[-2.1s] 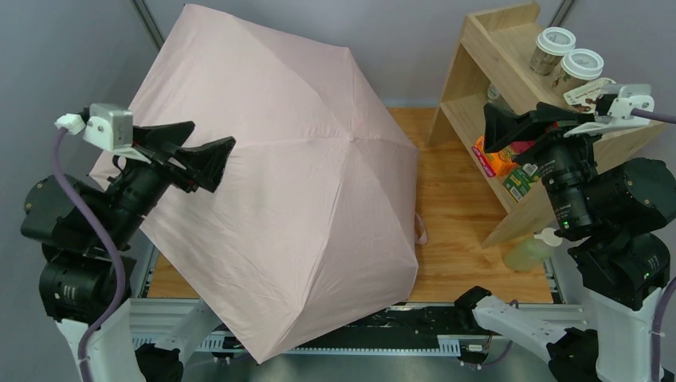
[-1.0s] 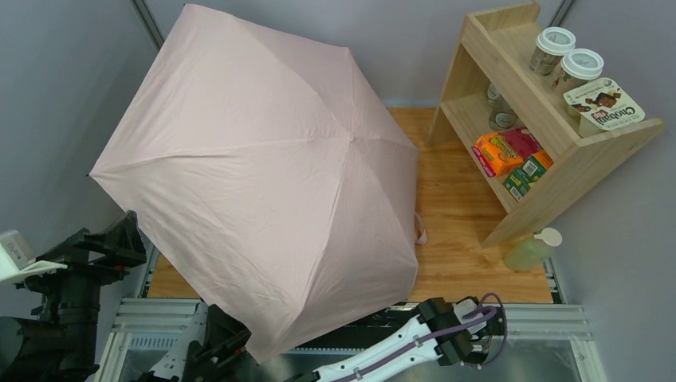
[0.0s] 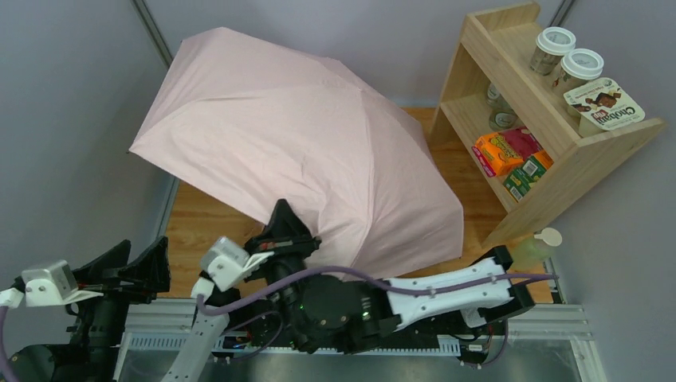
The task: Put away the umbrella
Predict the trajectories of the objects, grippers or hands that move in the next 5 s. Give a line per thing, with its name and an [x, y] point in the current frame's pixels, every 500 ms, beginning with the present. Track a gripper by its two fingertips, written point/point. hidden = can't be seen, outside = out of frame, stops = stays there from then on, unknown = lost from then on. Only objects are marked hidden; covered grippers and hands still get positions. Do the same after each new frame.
pink folding umbrella: [303, 153] [345, 150] [349, 133] [348, 138] [316, 111] [277, 93] [270, 91] [254, 92] [258, 101] [255, 99] [263, 84]
robot's left gripper: [130, 237]/[163, 233] [246, 202]/[267, 207] [322, 186]/[338, 192] [349, 181]/[364, 189] [340, 174]/[340, 174] [306, 165]/[307, 165] [296, 156]/[296, 156] [297, 161]/[298, 161] [289, 167]/[289, 167] [281, 171]/[281, 171] [266, 184]/[289, 187]
robot's right gripper: [280, 202]/[280, 202] [335, 136]/[335, 136] [329, 119]/[329, 119] [332, 123]/[332, 123] [388, 128]/[443, 101] [462, 161]/[514, 152] [410, 199]/[451, 187] [329, 179]/[356, 176] [279, 114]/[301, 120] [259, 107]/[262, 108] [263, 92]/[263, 92]

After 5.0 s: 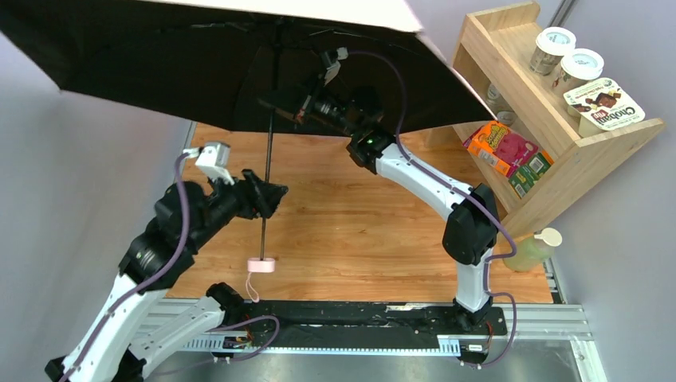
pink folding umbrella: [261, 84] [281, 84] [275, 84] [268, 83] [266, 85] [265, 87] [270, 93] [275, 98] [274, 97] [271, 108] [286, 111]
robot's left gripper: [265, 183]/[289, 185] [305, 177]/[305, 177] [289, 171]/[289, 171] [286, 166]/[286, 166] [286, 171]/[287, 171] [286, 173]/[286, 173] [287, 185]/[287, 185] [276, 182]/[295, 185] [282, 224]/[298, 225] [279, 211]/[279, 211] [279, 192]/[287, 193]
robot's right gripper: [261, 96]/[261, 96] [273, 89]/[273, 89] [271, 88]/[285, 100] [271, 56]/[290, 73] [277, 42]/[286, 52] [282, 61]/[285, 63] [292, 82]/[296, 84] [278, 90]/[281, 91] [273, 68]/[276, 70] [284, 100]/[288, 101] [266, 168]/[269, 167]

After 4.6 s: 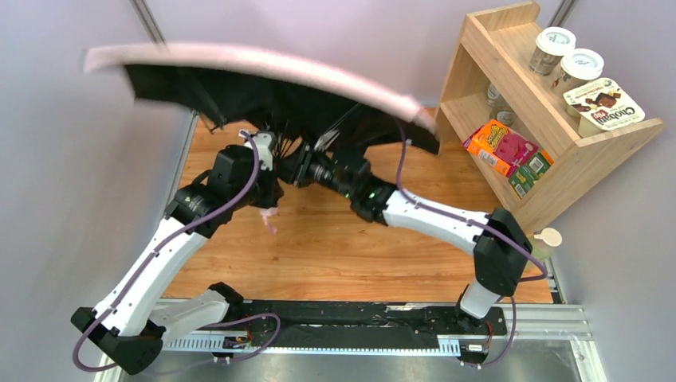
pink folding umbrella: [270, 112] [292, 111] [314, 109] [328, 119] [338, 132] [337, 147] [338, 159] [353, 164] [368, 168] [367, 160] [366, 154]
robot's left gripper: [284, 192]/[284, 192] [270, 194]/[291, 197] [245, 232]/[257, 254] [163, 170]/[183, 185] [243, 160]/[267, 162] [290, 150]/[290, 150] [297, 153]/[313, 160] [219, 186]/[243, 187] [296, 161]/[301, 161] [307, 154]/[321, 160] [259, 187]/[276, 199]
robot's right gripper: [269, 163]/[272, 163] [273, 158]/[276, 158] [303, 124]/[305, 124] [312, 138]/[314, 137] [315, 141]/[316, 140] [298, 178]/[299, 175] [304, 185]/[306, 182] [339, 162]/[338, 158] [336, 187]/[334, 182] [324, 181]/[323, 177] [325, 170]/[326, 167]

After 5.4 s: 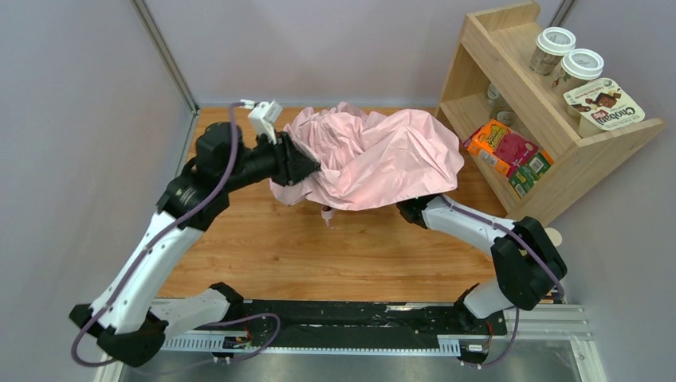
pink folding umbrella: [368, 159] [377, 159] [373, 167] [380, 161] [381, 154] [382, 153] [384, 151] [386, 152] [387, 154] [384, 157] [379, 161]
robot's left gripper: [315, 163]/[320, 164] [289, 169]/[306, 182] [277, 186]/[289, 190] [291, 211]/[300, 214] [289, 204]/[302, 207] [300, 201]/[308, 202] [297, 194]/[310, 195] [292, 191]/[292, 191] [274, 207]/[274, 207] [260, 190]/[277, 212] [296, 151]/[307, 163]
robot's right gripper: [317, 181]/[319, 177] [330, 184]/[331, 180] [336, 195]/[336, 191] [339, 186]/[339, 182] [339, 179]/[340, 176] [339, 178]/[340, 175] [338, 177]/[339, 175] [345, 172]/[345, 169] [354, 177]/[353, 174] [351, 182]/[350, 179] [347, 185]/[346, 182]

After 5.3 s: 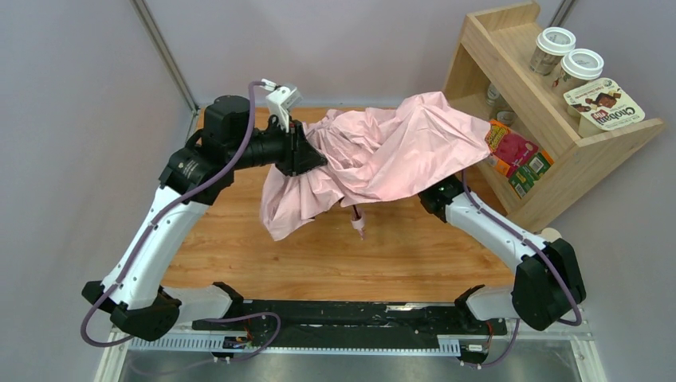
pink folding umbrella: [376, 163] [365, 169] [360, 177] [365, 172] [369, 166] [373, 164] [372, 165] [371, 166] [367, 169] [365, 172] [362, 169]
robot's left gripper: [324, 157]/[327, 159] [313, 152]/[326, 163] [240, 163]/[247, 163] [309, 148]/[314, 149] [255, 168]/[273, 175] [294, 167]/[310, 175] [290, 178]/[301, 194] [312, 158]/[325, 172] [307, 145]/[323, 154] [310, 140]/[325, 150] [331, 142]/[331, 142]
robot's right gripper: [339, 191]/[338, 188] [327, 199]/[327, 195] [332, 208]/[330, 203] [327, 200]/[327, 195] [334, 193]/[334, 189] [334, 193]/[334, 189] [334, 194]/[334, 190] [331, 203]/[330, 198] [328, 206]/[327, 201] [326, 212]/[324, 207] [325, 210]/[324, 206]

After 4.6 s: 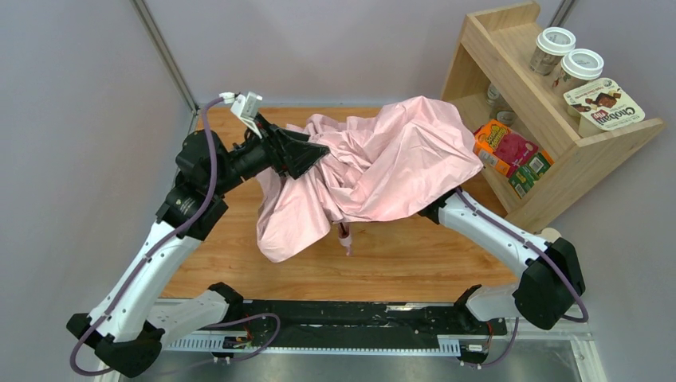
pink folding umbrella: [364, 172] [361, 168] [357, 176] [353, 184] [335, 165] [331, 171] [331, 177] [332, 176] [314, 165] [291, 152] [271, 140]
robot's left gripper: [314, 138]/[329, 148] [331, 142]/[331, 142] [306, 160]/[307, 161] [307, 179]/[309, 180] [283, 143]/[285, 144] [289, 143]/[291, 143] [288, 146]/[301, 150] [302, 143]/[302, 143] [254, 130]/[254, 130] stops
robot's right gripper: [326, 211]/[325, 207] [325, 209]/[324, 204] [325, 213]/[333, 194] [335, 223]/[344, 204] [330, 222]/[331, 201] [325, 201]/[325, 201] [321, 201]/[321, 201] [318, 205]/[318, 196] [339, 219]/[354, 215] [309, 186]/[319, 191] [312, 178]/[312, 178]

